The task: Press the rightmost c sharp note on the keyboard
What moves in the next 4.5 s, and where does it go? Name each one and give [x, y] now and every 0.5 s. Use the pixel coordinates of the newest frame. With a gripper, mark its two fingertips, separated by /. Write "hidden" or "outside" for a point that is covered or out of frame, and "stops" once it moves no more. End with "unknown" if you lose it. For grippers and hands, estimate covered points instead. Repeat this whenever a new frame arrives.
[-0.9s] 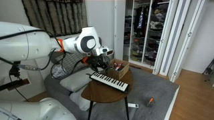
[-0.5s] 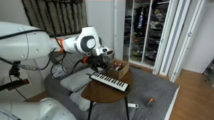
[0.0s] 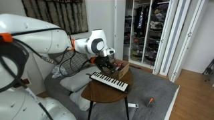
gripper: [112, 74]/[103, 72] [115, 77]/[110, 75] [113, 79]/[112, 79] [112, 80]/[112, 80] [112, 80]/[112, 80] [113, 80]/[113, 80] [113, 81]/[113, 81] [113, 80]/[113, 80] [116, 76]/[113, 75] [119, 72]/[112, 70]

